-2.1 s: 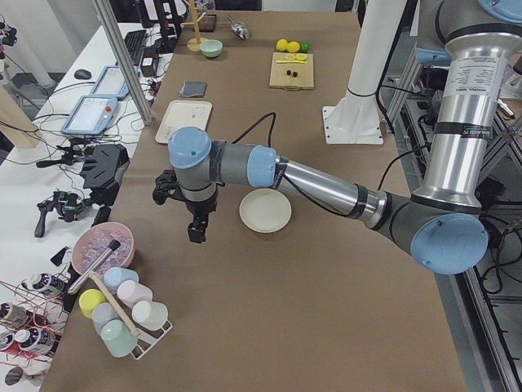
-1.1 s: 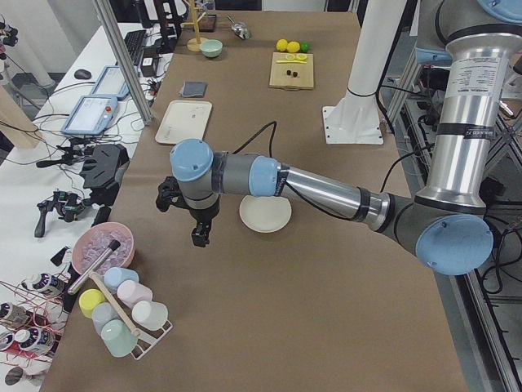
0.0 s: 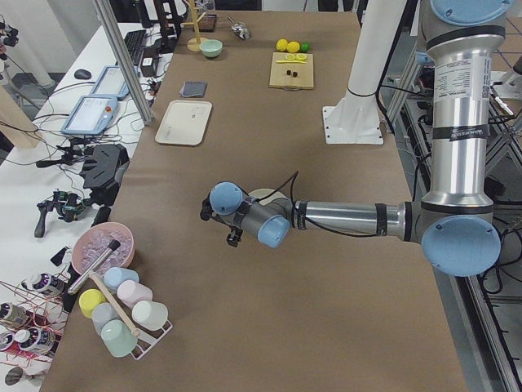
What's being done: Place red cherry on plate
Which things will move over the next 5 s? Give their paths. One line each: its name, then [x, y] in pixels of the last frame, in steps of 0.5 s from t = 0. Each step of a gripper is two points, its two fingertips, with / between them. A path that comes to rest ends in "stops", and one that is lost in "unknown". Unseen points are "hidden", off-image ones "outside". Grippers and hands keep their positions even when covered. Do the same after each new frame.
cream round plate: [265, 211] [265, 211] [265, 211] [266, 209] [267, 206] [267, 204] [265, 181] [255, 143] [240, 111] [245, 106] [256, 111]
robot's left gripper: [238, 240]/[248, 216] [245, 236]/[253, 214] [248, 240]/[256, 218] [250, 237]/[257, 219] [253, 231]/[257, 221] [256, 226]/[257, 225] [258, 214]/[259, 213] [242, 168]/[242, 168] [230, 128]/[230, 128] [246, 112]/[247, 111] [261, 117]/[261, 116]

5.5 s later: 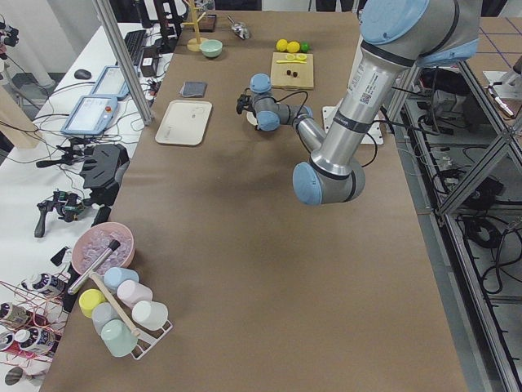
robot's left gripper: [261, 130]/[261, 129] [260, 134]/[260, 134] [259, 138]/[261, 131] [249, 140]/[254, 124] [223, 166]/[230, 147] [215, 197]/[223, 173] [227, 207]/[235, 181] [225, 231]/[232, 204] [205, 238]/[211, 211] [196, 250]/[201, 221] [179, 275]/[187, 243]

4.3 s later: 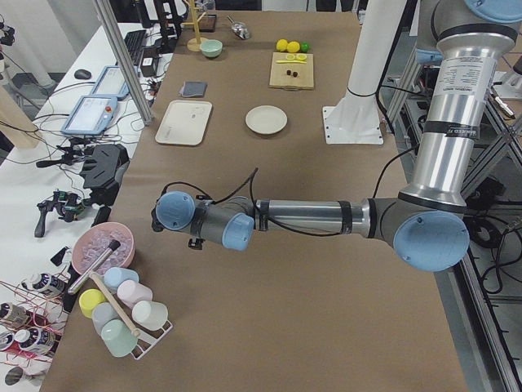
robot's left gripper: [202, 240]/[207, 213] [187, 266]/[194, 236] [174, 279]/[183, 246] [172, 278]/[181, 246] [169, 276]/[179, 244] [163, 269]/[174, 237] [157, 262]/[168, 231] [156, 260]/[167, 228] [154, 257]/[166, 226] stops
robot's right gripper: outside outside outside outside [273, 2]/outside [280, 15]/[282, 8] [283, 36]/[286, 27] [287, 50]/[290, 40] [287, 59]/[290, 49] [287, 68]/[289, 58] [288, 75]/[290, 66]

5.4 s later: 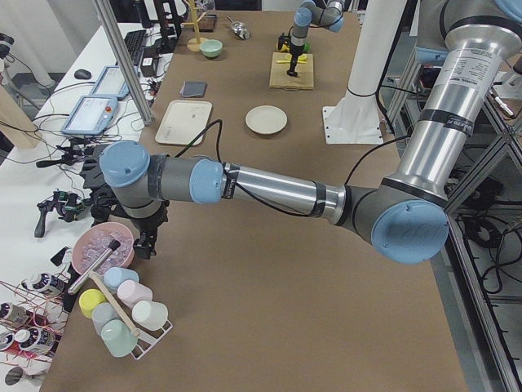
dark red cherry pair: [292, 73] [292, 73] [292, 73] [290, 67] [284, 55] [276, 40] [271, 43] [269, 66] [266, 89] [265, 108] [266, 117]
robot's right gripper: [291, 77]/[293, 69] [294, 79]/[295, 73] [294, 78]/[295, 76] [292, 75]/[293, 74] [286, 55]/[287, 53] [279, 35]/[279, 34] [273, 40]/[274, 38] [268, 65]/[269, 63] [268, 91]/[269, 89] [265, 114]/[266, 112] [269, 122]/[270, 117]

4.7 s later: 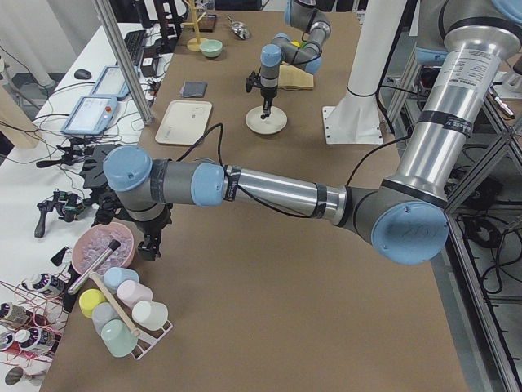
robot's left gripper: [157, 255]/[168, 225] [158, 257]/[169, 227] [159, 258]/[169, 228] [158, 254]/[169, 224] [158, 245]/[170, 216] [164, 240]/[177, 211] [172, 242]/[184, 214] [178, 240]/[187, 212] [179, 242]/[189, 214] [177, 262]/[188, 232] [183, 281]/[192, 249]
robot's right gripper: [266, 118]/[267, 115] [269, 124]/[271, 115] [265, 109]/[268, 98] [264, 59]/[267, 49] [264, 35]/[264, 25] [260, 13]/[258, 3] [260, 1]/outside outside [256, 2]/outside stops

